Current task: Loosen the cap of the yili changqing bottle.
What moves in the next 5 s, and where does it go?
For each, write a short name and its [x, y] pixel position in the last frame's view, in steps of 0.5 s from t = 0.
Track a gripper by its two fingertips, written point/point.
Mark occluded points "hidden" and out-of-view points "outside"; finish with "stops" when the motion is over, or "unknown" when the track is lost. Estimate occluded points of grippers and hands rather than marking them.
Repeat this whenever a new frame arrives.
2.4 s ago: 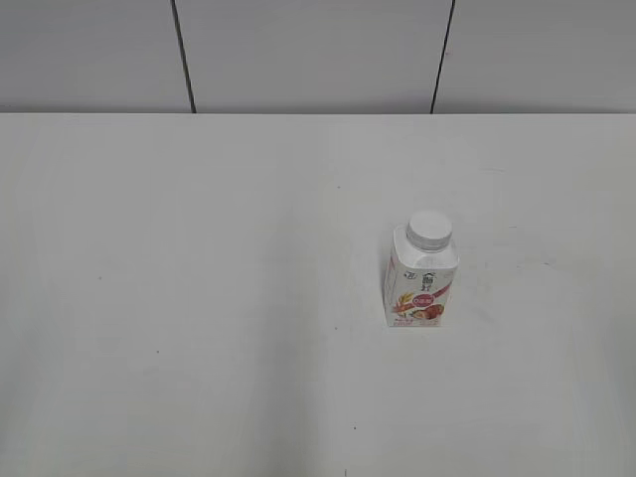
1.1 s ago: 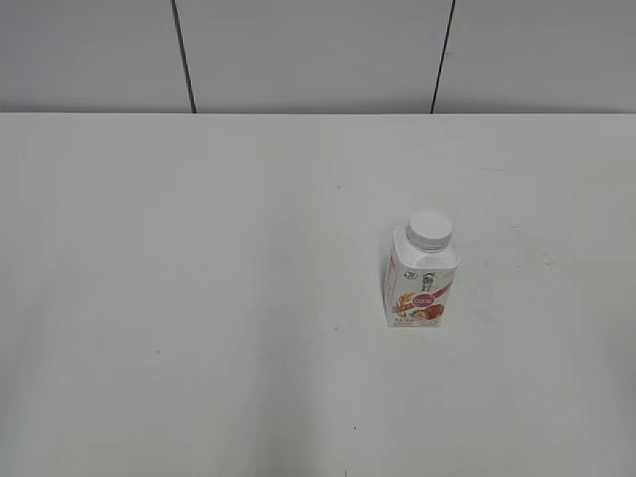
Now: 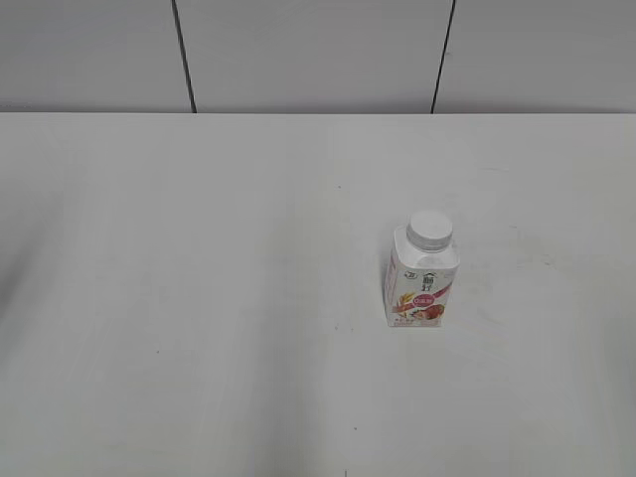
robot's left gripper: outside outside [75, 126]/[108, 137] [189, 192]/[201, 216] [291, 236]/[296, 271] [358, 223]/[366, 260] [379, 258]/[387, 295] [392, 265]/[401, 302] [403, 287]/[413, 325] [404, 289]/[412, 318] [404, 289]/[411, 318]

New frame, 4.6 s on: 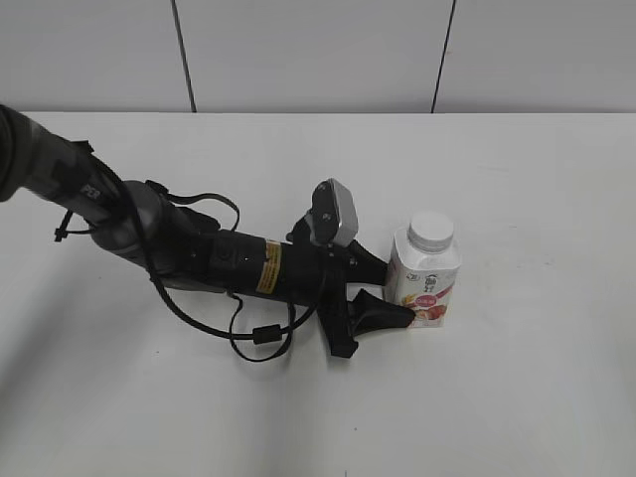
robot's right gripper: outside outside outside outside outside outside outside [538, 211]/[606, 220] [421, 191]/[485, 193] [409, 230]/[470, 231] [409, 246]/[469, 244]

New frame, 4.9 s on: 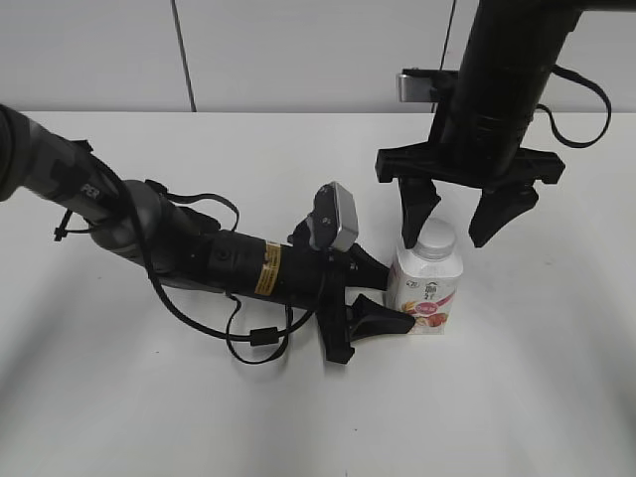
robot's right gripper: [409, 243]/[469, 242] [411, 245]/[467, 243] [403, 243]/[454, 241] [404, 243]/[451, 242] [410, 245]/[448, 240] [430, 257]/[428, 229] [426, 261]/[425, 227] [401, 215]/[425, 183] [392, 202]/[448, 195] [409, 242]/[469, 237] [408, 235]/[466, 231]

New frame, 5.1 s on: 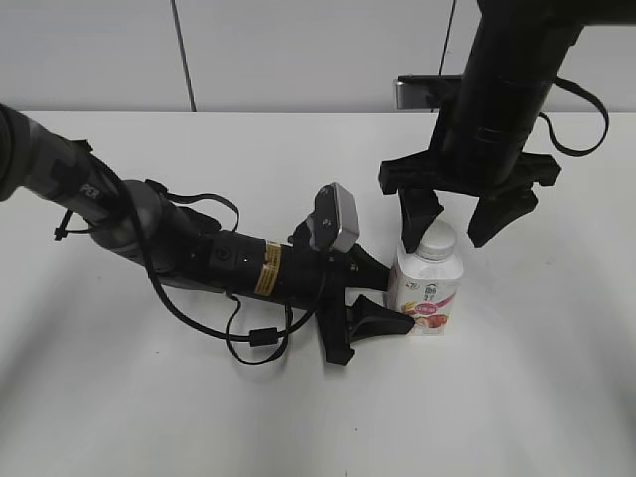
robot's right gripper: [409, 247]/[467, 242] [416, 248]/[456, 245] [424, 255]/[447, 234] [440, 258]/[432, 227] [440, 260]/[432, 225] [434, 226]/[435, 187] [414, 194]/[459, 181] [416, 213]/[471, 211] [402, 235]/[455, 235] [409, 240]/[450, 239] [418, 248]/[448, 234]

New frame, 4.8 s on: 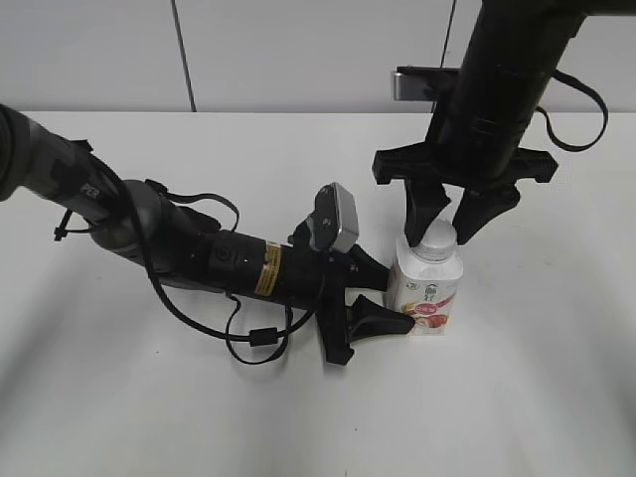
white bottle cap: [434, 237] [433, 237] [424, 196] [457, 166] [485, 157] [503, 217] [521, 276] [519, 286] stops
robot's left gripper: [405, 297]/[411, 326] [405, 297]/[411, 326] [405, 297]/[411, 326] [405, 297]/[411, 326] [405, 297]/[410, 326] [405, 297]/[411, 326] [405, 297]/[411, 326] [405, 297]/[411, 326] [402, 293]/[409, 337] [366, 277]/[369, 321] [320, 201]/[329, 241]
robot's right gripper: [411, 241]/[451, 239] [433, 256]/[435, 227] [425, 208]/[421, 179] [414, 167]/[436, 146] [484, 160]/[517, 149] [530, 265]/[564, 258] [505, 278]/[539, 275] [500, 295]/[542, 292] [496, 297]/[548, 293] [498, 269]/[551, 265] [508, 226]/[563, 222]

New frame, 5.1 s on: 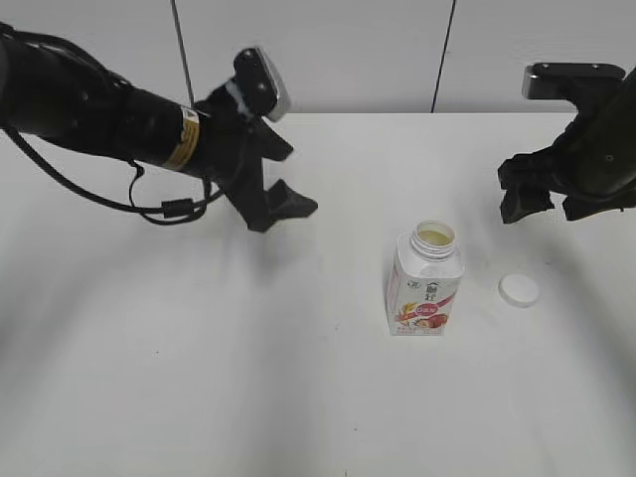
robot's left gripper: [296, 164]/[312, 203] [146, 67]/[189, 97] [91, 143]/[135, 169] [8, 141]/[62, 152] outside/[15, 118] outside outside outside outside outside outside
robot's right gripper: [509, 218]/[565, 215] [515, 197]/[572, 194] [531, 129]/[590, 122] [567, 108]/[629, 94] outside outside outside outside outside outside outside

